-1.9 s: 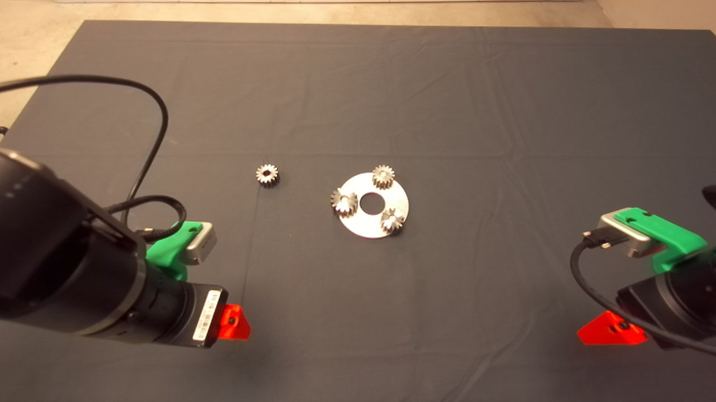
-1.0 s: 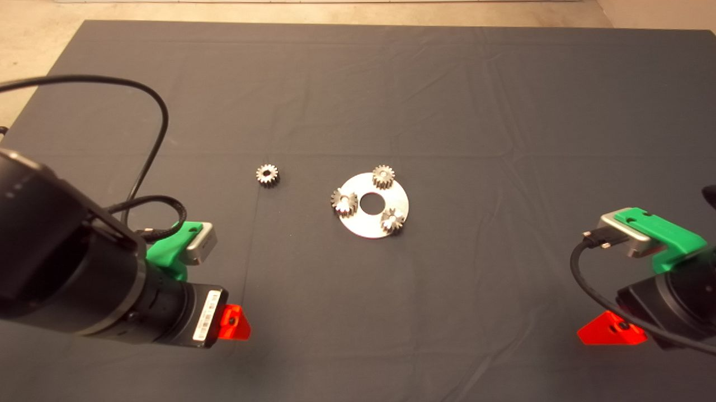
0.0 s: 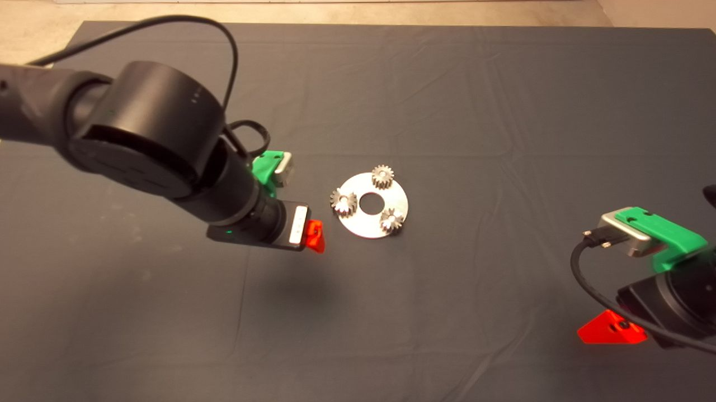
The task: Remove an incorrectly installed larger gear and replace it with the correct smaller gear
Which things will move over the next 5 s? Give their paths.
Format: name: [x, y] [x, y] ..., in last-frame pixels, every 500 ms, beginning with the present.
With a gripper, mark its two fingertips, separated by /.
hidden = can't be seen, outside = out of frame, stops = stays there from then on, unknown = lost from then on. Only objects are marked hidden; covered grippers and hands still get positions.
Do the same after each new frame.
robot's left gripper: [252, 245]/[313, 248] [279, 216]/[338, 220] [309, 217]/[364, 225] [322, 205]/[374, 212] [325, 202]/[375, 210] [324, 199]/[373, 206] [321, 199]/[369, 207] [319, 199]/[366, 206] stops

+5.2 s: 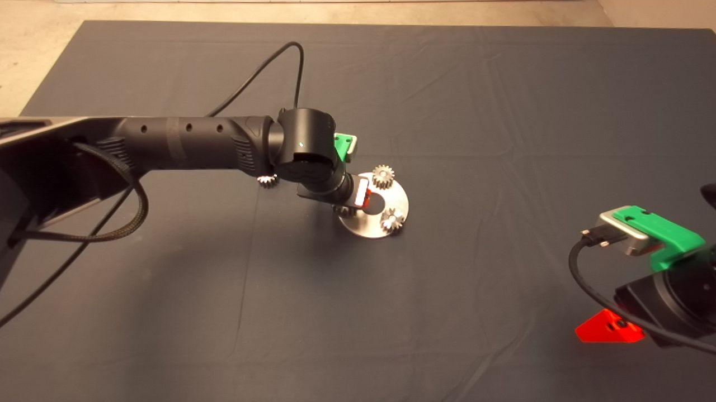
robot's left gripper: [324, 197]/[363, 203] [325, 199]/[362, 206] [324, 197]/[358, 203] [327, 201]/[357, 205] [332, 202]/[357, 207] [334, 203]/[356, 207] [335, 204]/[356, 208] [337, 206]/[355, 210] [337, 206]/[355, 210] [334, 194]/[354, 199] [325, 198]/[346, 203]

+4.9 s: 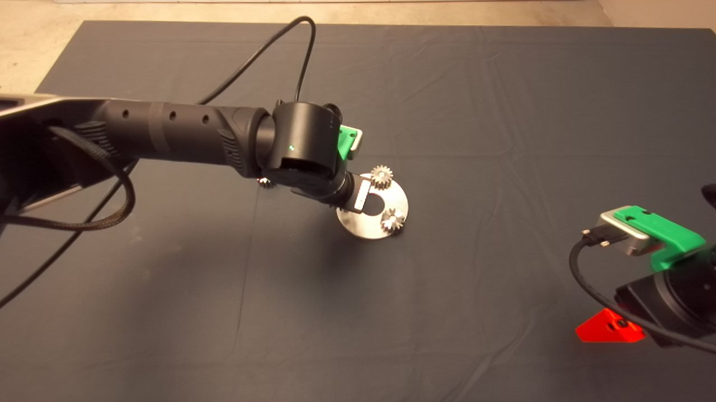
robot's left gripper: [329, 194]/[350, 199] [289, 206]/[310, 209] [281, 229]/[302, 231] [281, 236]/[302, 238] [282, 237]/[302, 239] [281, 233]/[302, 235] [280, 232]/[303, 233] [279, 230]/[305, 231] [271, 224]/[302, 224] [257, 211]/[291, 209] [254, 204]/[291, 202]

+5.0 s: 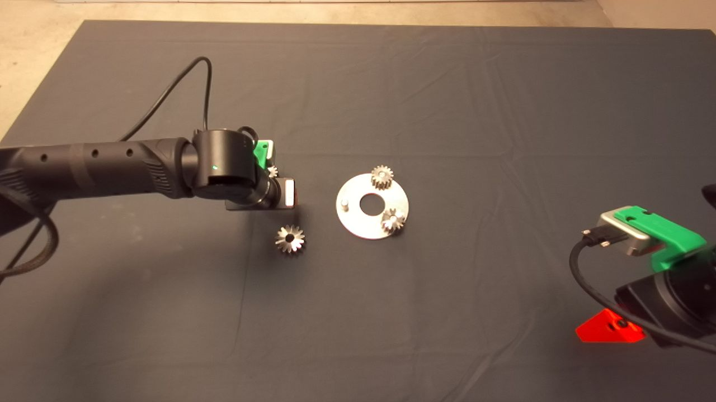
robot's left gripper: [254, 204]/[291, 202] [255, 201]/[292, 198] [251, 193]/[286, 189] [252, 186]/[287, 182] [250, 183]/[285, 180] [245, 176]/[279, 172] stops

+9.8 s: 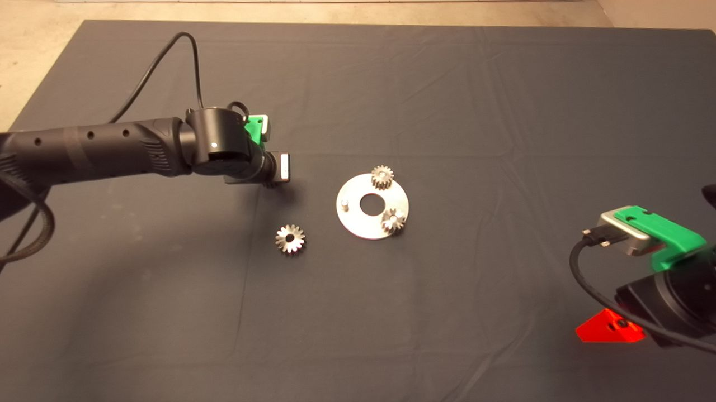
small silver gear: [270, 178] [277, 185] [279, 185] [283, 186] [304, 197] [322, 204] [334, 198] [342, 193] [342, 194] stops
robot's left gripper: [262, 176]/[279, 175] [268, 181]/[284, 180] [262, 185]/[279, 184] [272, 182]/[290, 180] [291, 194]/[310, 192] [314, 203]/[332, 202] [323, 192]/[341, 193] [328, 186]/[346, 187] [331, 187]/[349, 188] [332, 204]/[349, 205] [330, 202]/[347, 203]

